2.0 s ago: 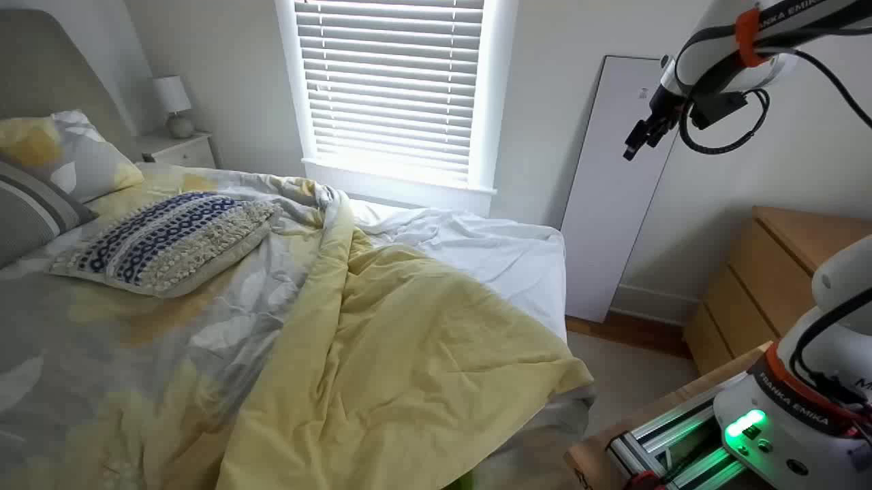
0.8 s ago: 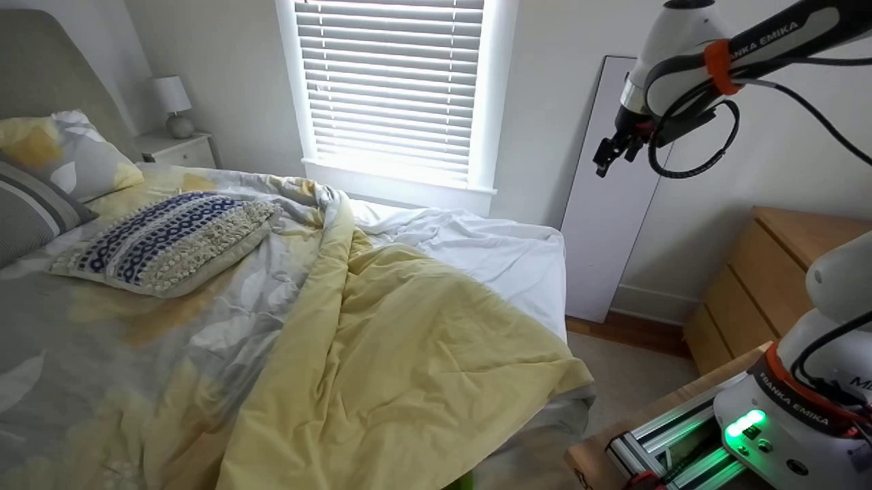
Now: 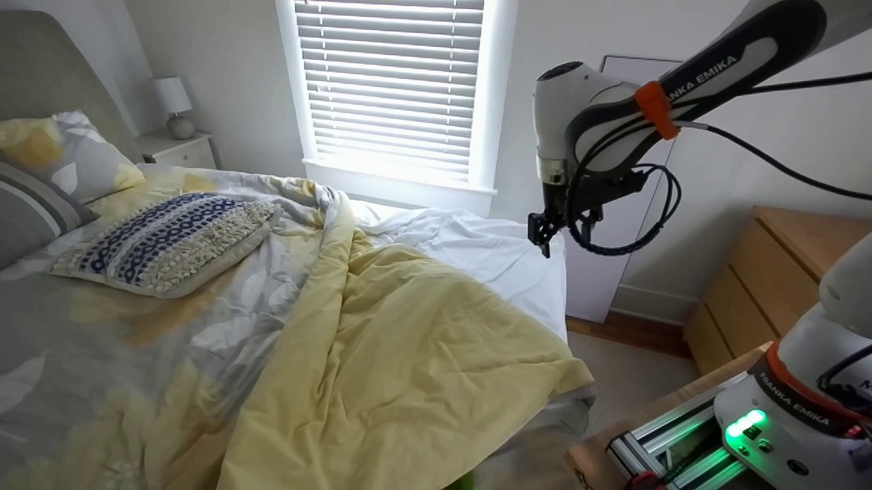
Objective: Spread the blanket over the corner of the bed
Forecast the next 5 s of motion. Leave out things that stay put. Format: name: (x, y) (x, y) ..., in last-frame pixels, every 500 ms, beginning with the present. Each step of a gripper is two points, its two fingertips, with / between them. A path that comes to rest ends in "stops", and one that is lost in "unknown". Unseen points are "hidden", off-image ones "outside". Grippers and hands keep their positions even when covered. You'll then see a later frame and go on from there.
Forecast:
gripper: (586, 238)/(550, 253) (559, 253)/(523, 263) (558, 255)/(522, 265) (536, 300)/(497, 313) (514, 352)/(480, 374) (495, 379)/(468, 406) (491, 381)/(470, 411) (459, 406)/(452, 443) (443, 397)/(447, 438) (431, 401)/(436, 431) (429, 404)/(430, 410)

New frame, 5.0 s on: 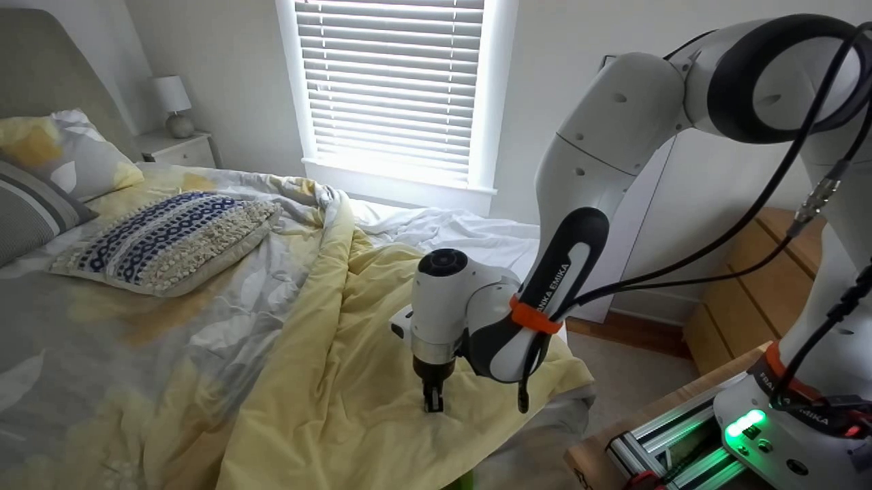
grey and yellow floral blanket: (278, 346) (278, 346) (279, 344) (282, 342) (284, 340) (285, 339) (295, 332) (300, 331) (293, 334) stops
gripper: (429, 404)/(430, 410) (428, 398)/(428, 398) (429, 302)/(429, 302) (476, 244)/(476, 244) (485, 239)/(485, 239) (491, 214)/(491, 214) (559, 162)/(559, 162) (589, 163)/(588, 163) (604, 155)/(595, 160) (590, 168)/(564, 180) (571, 202)/(542, 213)

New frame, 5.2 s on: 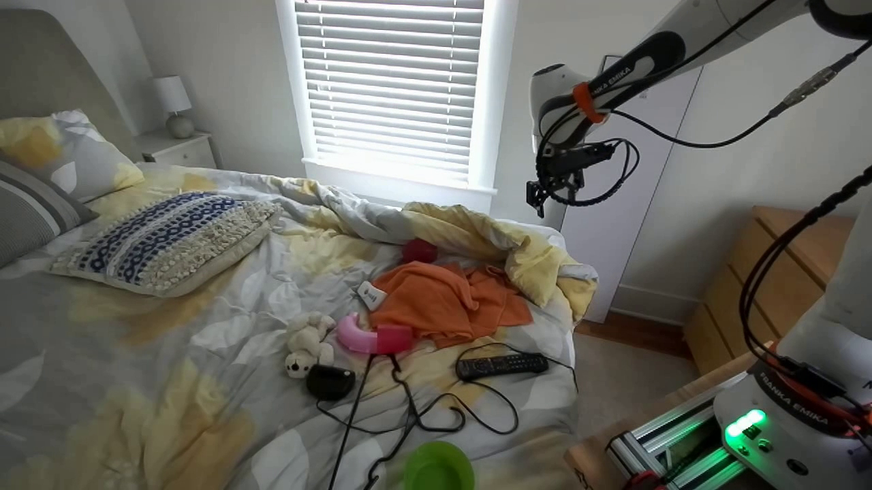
gripper: (571, 204)/(543, 216) (559, 217)/(534, 230) (530, 228)/(508, 241) (524, 225)/(506, 240) (518, 234)/(510, 241) (514, 213)/(513, 214) (532, 170)/(531, 171) (536, 166)/(535, 167) (539, 142)/(538, 143) (562, 132)/(560, 133) (573, 146)/(572, 147)

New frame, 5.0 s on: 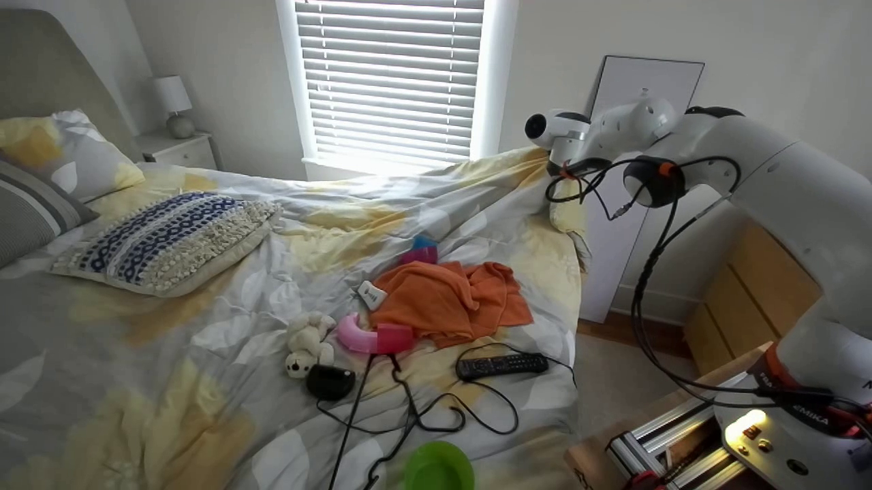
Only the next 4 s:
gripper: (573, 146)/(572, 147) (580, 143)/(570, 151) (578, 141)/(559, 158) (573, 148)/(553, 164) (573, 163)/(553, 180) (559, 168)/(536, 181) (535, 144)/(511, 151) (528, 134)/(507, 136) (539, 138)/(525, 135)

